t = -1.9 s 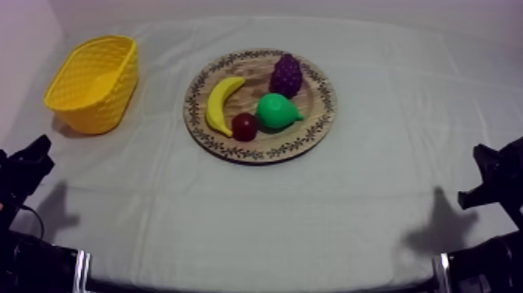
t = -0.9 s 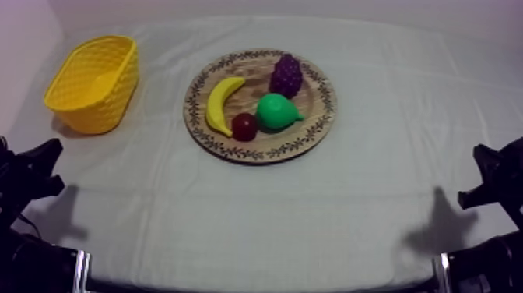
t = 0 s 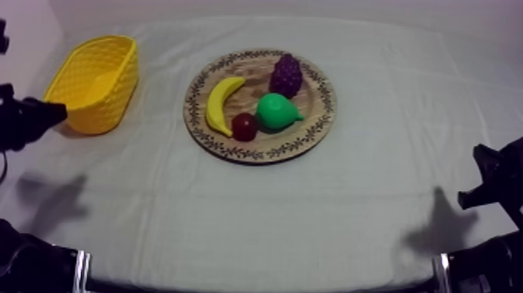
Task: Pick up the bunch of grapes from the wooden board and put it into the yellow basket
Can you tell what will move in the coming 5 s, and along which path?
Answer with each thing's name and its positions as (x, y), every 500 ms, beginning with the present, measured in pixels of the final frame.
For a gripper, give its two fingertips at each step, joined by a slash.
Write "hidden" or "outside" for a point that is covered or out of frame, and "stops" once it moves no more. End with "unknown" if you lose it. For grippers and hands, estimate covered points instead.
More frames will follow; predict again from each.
robot's left gripper: (62, 121)/(62, 121) (75, 68)/(75, 68) (140, 36)/(140, 36) (218, 18)/(218, 18) (275, 28)/(275, 28) (296, 26)/(297, 26) (287, 27)/(308, 28) (262, 25)/(312, 26) (254, 29)/(316, 34) (258, 44)/(316, 51) (263, 63)/(315, 70)

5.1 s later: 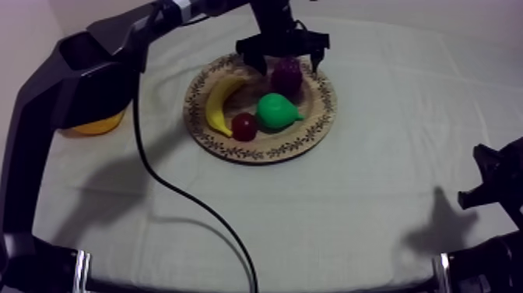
purple bunch of grapes: (286, 76) (286, 76) (286, 76) (291, 70) (301, 52) (287, 35) (237, 21) (174, 8) (103, 12) (71, 25) (77, 39)
robot's left gripper: (263, 66)/(313, 74) (264, 74)/(308, 81) (269, 79)/(303, 84) (274, 75)/(306, 81) (286, 50)/(322, 58) (280, 29)/(322, 37) (235, 26)/(276, 31) (153, 16)/(190, 13) (86, 22)/(120, 15) (56, 34)/(88, 25) (63, 49)/(95, 41)

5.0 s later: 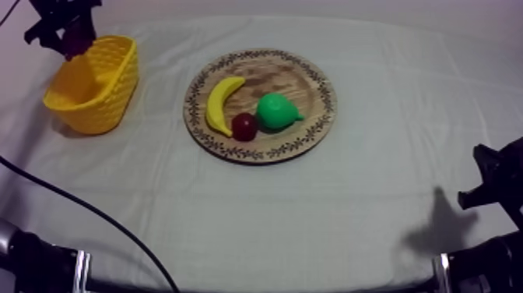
purple bunch of grapes: (77, 39) (90, 60) (98, 77) (105, 92) stops
robot's left gripper: (63, 49)/(95, 41) (78, 73)/(109, 66) (78, 78)/(116, 71) (73, 74)/(111, 66) (66, 59)/(97, 52) (47, 58)/(71, 51) (40, 77)/(43, 76) (37, 116)/(37, 116) (44, 147)/(44, 147) stops

